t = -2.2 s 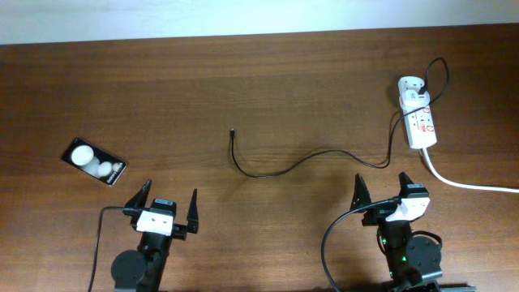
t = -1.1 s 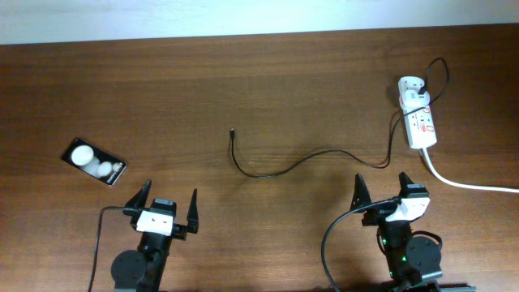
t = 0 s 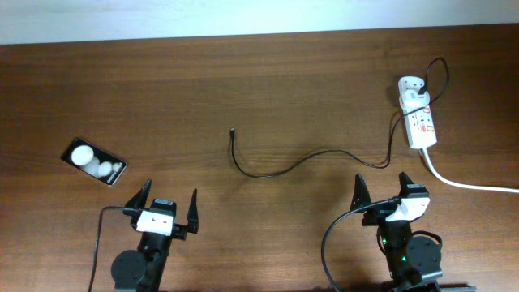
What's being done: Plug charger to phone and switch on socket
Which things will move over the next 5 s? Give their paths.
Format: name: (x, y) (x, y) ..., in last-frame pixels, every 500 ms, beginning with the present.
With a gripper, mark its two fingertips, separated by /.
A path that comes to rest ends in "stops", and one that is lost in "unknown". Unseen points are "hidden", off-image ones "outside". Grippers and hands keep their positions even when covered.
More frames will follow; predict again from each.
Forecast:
robot's left gripper: (151, 181)/(194, 190) (151, 181)/(194, 190) (151, 181)/(194, 190) (146, 177)/(191, 185) (127, 138)/(177, 146) (140, 86)/(185, 95) (135, 93)/(176, 91) (94, 125)/(130, 105) (82, 162)/(111, 137) (80, 173)/(108, 147) (81, 170)/(108, 145)

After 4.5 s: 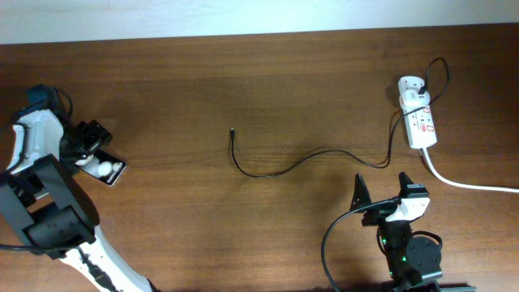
black Galaxy flip phone: (94, 161) (93, 161) (93, 161) (92, 161) (92, 161) (92, 161) (91, 162) (119, 157) (165, 148) (211, 139) (212, 139)
robot's left gripper: (80, 173)/(108, 147) (81, 170)/(108, 145) (79, 172)/(105, 146) (78, 170)/(105, 145) (80, 175)/(107, 150) (83, 178)/(109, 151) (87, 177)/(107, 156) (93, 168)/(115, 151) (141, 147)/(166, 139) (199, 144)/(226, 140) (200, 143)/(230, 139)

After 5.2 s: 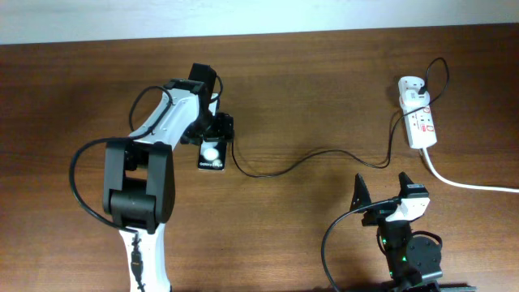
black Galaxy flip phone: (213, 139) (212, 139) (213, 139) (214, 139) (216, 132) (220, 117) (224, 97) (236, 97) (249, 100) (252, 103) (252, 106)
robot's left gripper: (198, 144)/(228, 142) (197, 144)/(227, 145) (200, 144)/(230, 147) (203, 144)/(229, 147) (204, 143)/(230, 145) (204, 119)/(231, 122) (208, 96)/(237, 97) (226, 98)/(253, 96) (239, 102)/(264, 98) (241, 108)/(267, 102) (242, 110)/(267, 99)

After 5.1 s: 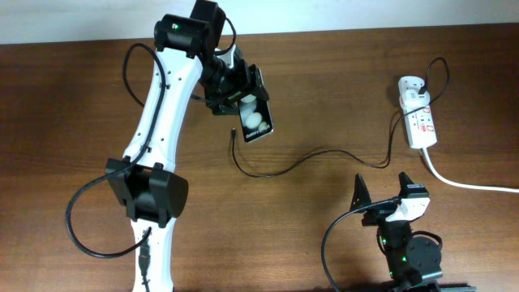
black Galaxy flip phone: (251, 106) (244, 101) (236, 96) (225, 88) (228, 80) (209, 73) (204, 69) stops
robot's left gripper: (242, 111)/(267, 98) (245, 113)/(269, 96) (224, 104)/(244, 83) (220, 99)/(234, 72) (225, 91)/(232, 59) (205, 87)/(208, 53) (202, 83)/(203, 49) stops

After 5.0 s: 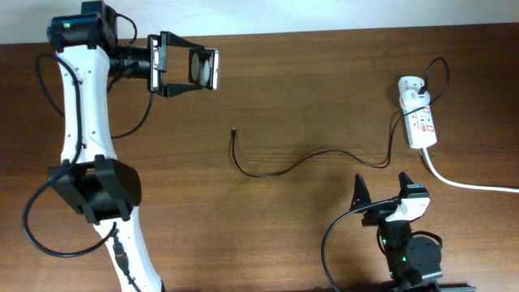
black Galaxy flip phone: (204, 69) (205, 71) (202, 76) (200, 87) (197, 98) (206, 105) (224, 104) (232, 104) (253, 105) (259, 106) (261, 107)
robot's left gripper: (202, 83)/(203, 49) (204, 85)/(205, 50) (200, 91)/(203, 58) (194, 100)/(201, 69) (190, 111)/(203, 84) (197, 116)/(215, 92) (214, 113)/(234, 91) (217, 113)/(235, 91) (242, 116)/(257, 90) (254, 118)/(268, 91) (257, 119)/(271, 92)
robot's right gripper: (359, 175)/(400, 173) (359, 175)/(400, 173) (359, 175)/(400, 173) (359, 175)/(400, 173) (359, 175)/(400, 173) (351, 178)/(391, 173) (334, 187)/(367, 176) (310, 148)/(339, 139) (284, 114)/(301, 114) (268, 103)/(280, 106) (267, 104)/(273, 106)

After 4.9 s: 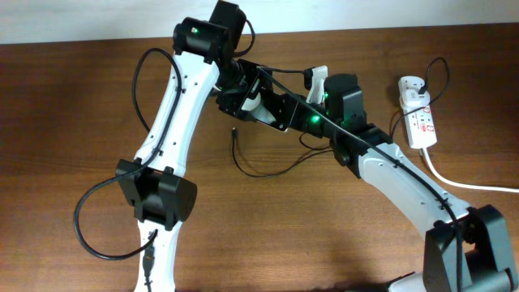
black Galaxy flip phone: (261, 107) (261, 107) (287, 106) (313, 104) (321, 106) (304, 84) (270, 41) (264, 41) (268, 38) (267, 40) (245, 70)
robot's left gripper: (256, 119)/(271, 92) (256, 119)/(271, 92) (261, 121)/(276, 94) (249, 103)/(279, 93) (217, 86)/(243, 72) (238, 65)/(251, 50) (242, 48)/(250, 25) (265, 30)/(272, 12) (275, 20)/(276, 17) (275, 20)/(275, 19) (249, 53)/(249, 52)
robot's right gripper: (266, 103)/(275, 107) (268, 104)/(269, 105) (279, 102)/(279, 102) (327, 100)/(327, 100) (334, 106)/(334, 106) (324, 92)/(324, 93) (277, 45)/(277, 45) (268, 45)/(268, 46) (273, 43)/(273, 43) (274, 36)/(273, 47) (270, 67)/(284, 98)

